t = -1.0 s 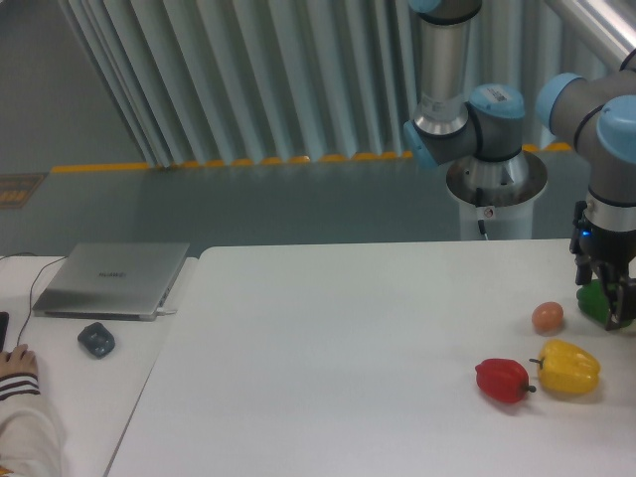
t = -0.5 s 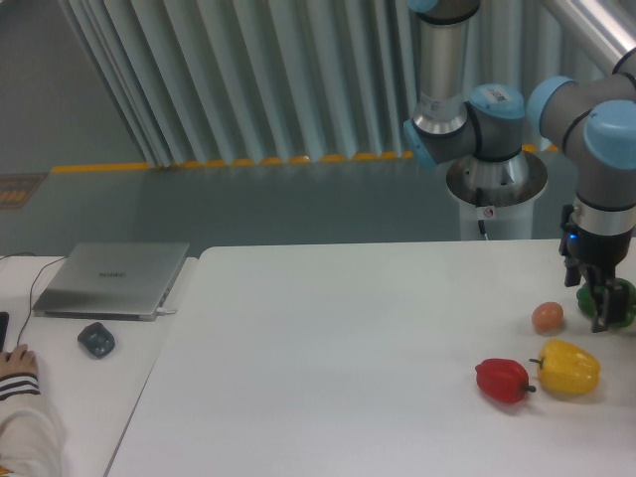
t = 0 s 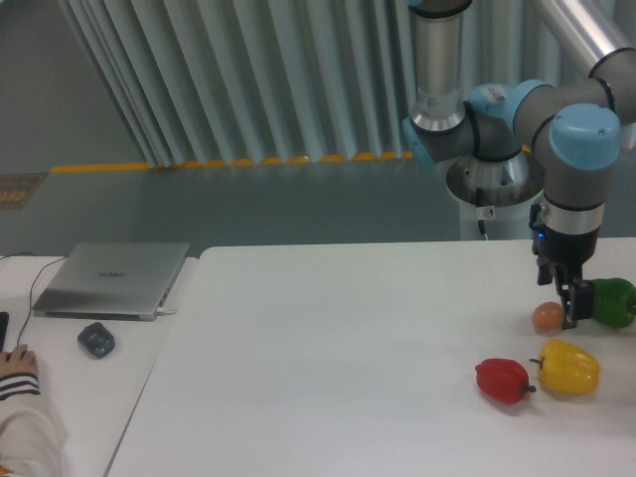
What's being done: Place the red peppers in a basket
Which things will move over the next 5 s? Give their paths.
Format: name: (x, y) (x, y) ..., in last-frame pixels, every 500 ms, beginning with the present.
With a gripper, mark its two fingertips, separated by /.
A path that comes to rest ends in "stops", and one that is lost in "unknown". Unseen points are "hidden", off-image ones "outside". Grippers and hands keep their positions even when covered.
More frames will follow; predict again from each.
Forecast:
gripper: (566, 325)/(544, 285) (553, 328)/(530, 289) (533, 343)/(492, 309) (489, 363)/(473, 323) (507, 362)/(501, 319) (515, 378)/(508, 333) (510, 397)/(504, 352) (513, 393)/(508, 348) (509, 395)/(504, 350) (513, 391)/(507, 354) (518, 384)/(513, 356)

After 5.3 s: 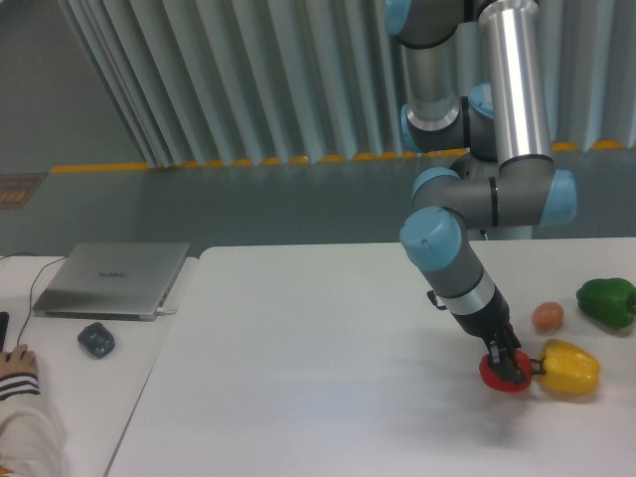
red bell pepper: (506, 371) (516, 358) (534, 358) (597, 360) hidden hidden hidden hidden hidden hidden hidden
gripper: (520, 377)/(516, 353) (533, 360)/(525, 337) (551, 358)/(536, 338) (619, 361)/(598, 341) outside outside outside outside outside outside outside

